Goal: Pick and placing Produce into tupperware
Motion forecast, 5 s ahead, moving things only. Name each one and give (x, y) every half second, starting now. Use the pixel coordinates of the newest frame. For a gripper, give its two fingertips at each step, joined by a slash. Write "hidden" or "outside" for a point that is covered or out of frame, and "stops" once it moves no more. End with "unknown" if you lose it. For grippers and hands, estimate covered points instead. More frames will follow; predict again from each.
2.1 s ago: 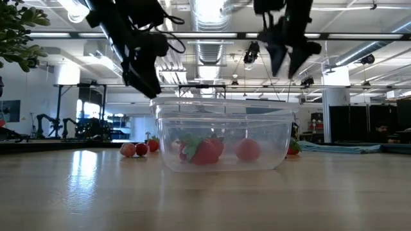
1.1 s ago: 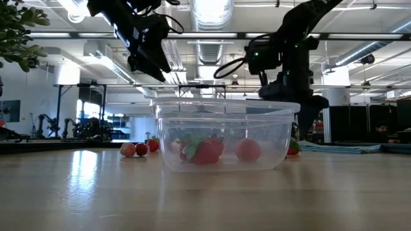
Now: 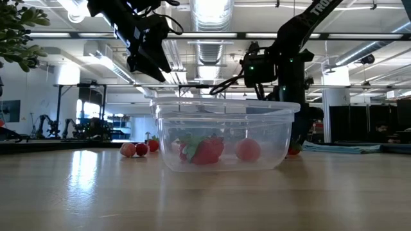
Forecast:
red strawberry with green leaves: (292, 148) (278, 119) (255, 85) (244, 71) (208, 118) (184, 149) stops
round orange-red tomato: (248, 150) (248, 150) (248, 150) (248, 150) (253, 150) (253, 151) (255, 151) stops
robot's left gripper: (165, 80)/(170, 73) (163, 81)/(168, 74) (157, 70)/(160, 63) (157, 70)/(161, 62) (159, 70)/(164, 62) (162, 68)/(165, 57) (140, 117)/(138, 112) (125, 140)/(117, 139) (135, 152)/(129, 155) (135, 153)/(132, 155) (147, 118)/(146, 118)
robot's right gripper: (287, 151)/(296, 151) (278, 135)/(286, 138) (239, 74)/(246, 84) (242, 53)/(246, 69) (232, 62)/(236, 82) (261, 85)/(266, 94) (275, 73)/(281, 77) (284, 62)/(292, 65) (285, 68)/(293, 69) stops

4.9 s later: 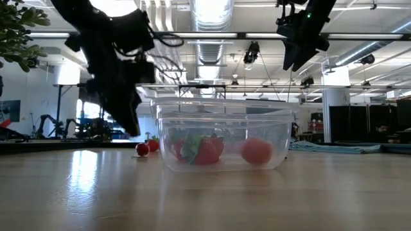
robot's left gripper: (139, 133)/(137, 133) (178, 58)/(173, 52) (216, 99)/(216, 88) (209, 98)/(215, 74) (203, 29)/(209, 3) outside outside (174, 3)/outside (174, 5)/outside (174, 8)/outside (174, 10)/outside
robot's right gripper: (285, 70)/(293, 71) (285, 77)/(294, 79) (292, 72)/(299, 76) (302, 61)/(306, 65) (309, 92)/(309, 97) (281, 119)/(277, 121) (276, 139)/(270, 139) (270, 151)/(262, 147) (266, 158)/(259, 154) (261, 157)/(257, 155) (263, 155)/(261, 154)

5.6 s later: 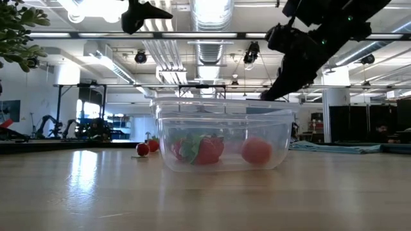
dark purple cherry: (266, 97) (244, 85) (240, 118) (241, 152) stops
robot's left gripper: (173, 16)/outside (173, 18)/outside (171, 23)/(176, 2) (142, 66)/(149, 54) (138, 114)/(137, 112) (147, 128)/(143, 129) (145, 141)/(137, 145) (145, 146)/(138, 151) (146, 148)/(141, 152) stops
robot's right gripper: (265, 98)/(265, 100) (244, 86)/(241, 91) (238, 84)/(231, 96) (237, 77)/(238, 81) (254, 38)/(260, 40) (286, 39)/(292, 42) (292, 46)/(298, 48) (293, 50)/(299, 52) stops

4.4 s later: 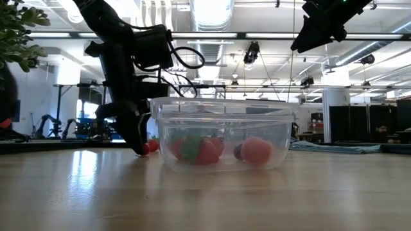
red cherry: (143, 150) (143, 150) (146, 146) (167, 124) (192, 96) (213, 116) (221, 151) stops
robot's left gripper: (145, 150)/(141, 153) (145, 150)/(141, 153) (145, 150)/(143, 151) (164, 102)/(163, 102) (198, 85)/(199, 79) (203, 93)/(208, 78) (203, 96)/(212, 73) (206, 73)/(213, 50) (175, 63)/(180, 55) (155, 89)/(160, 86) (153, 96)/(159, 94)
robot's right gripper: (291, 49)/(298, 52) (291, 49)/(298, 52) (291, 49)/(298, 52) (291, 50)/(298, 52) (293, 52)/(299, 54) (297, 61)/(301, 64) (297, 67)/(302, 70) (298, 82)/(300, 87) (279, 105)/(281, 109) (281, 120)/(284, 126) (274, 119)/(279, 123)

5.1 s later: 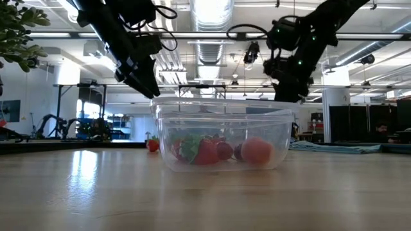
robot's left gripper: (153, 96)/(158, 95) (153, 96)/(159, 94) (153, 97)/(158, 95) (155, 95)/(161, 93) (155, 96)/(160, 94) (154, 96)/(160, 94) (154, 96)/(160, 94) (152, 99)/(158, 97) (152, 99)/(158, 97) (153, 98)/(159, 96) (161, 109)/(165, 105)
robot's right gripper: (272, 114)/(276, 115) (272, 108)/(270, 106) (273, 116)/(270, 114) (271, 122)/(270, 122) (263, 124)/(265, 125) (258, 130)/(261, 132) (269, 150)/(270, 149) (263, 144)/(262, 144) (257, 153)/(256, 152) (241, 138)/(240, 137) (246, 139)/(246, 137)

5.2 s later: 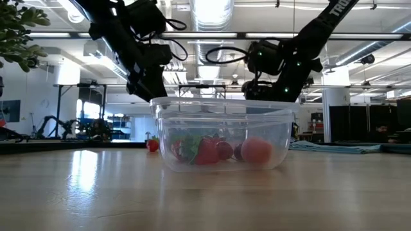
small crimson berry: hidden hidden hidden hidden hidden hidden hidden hidden (254, 105) (247, 125) (239, 145)
robot's left gripper: (163, 108)/(168, 104) (163, 108)/(168, 105) (162, 108)/(167, 106) (162, 109)/(167, 106) (162, 109)/(167, 106) (162, 109)/(167, 106) (160, 111)/(165, 109) (171, 103)/(178, 98) (170, 106)/(180, 100) (162, 111)/(173, 106) (154, 115)/(161, 114)
robot's right gripper: (257, 145)/(259, 143) (258, 148)/(258, 145) (251, 148)/(252, 146) (250, 152)/(252, 149) (249, 151)/(252, 150) (249, 151)/(251, 150) (248, 139)/(250, 139) (254, 109)/(254, 111) (256, 95)/(253, 97) (227, 100)/(226, 103) (239, 114)/(239, 118)

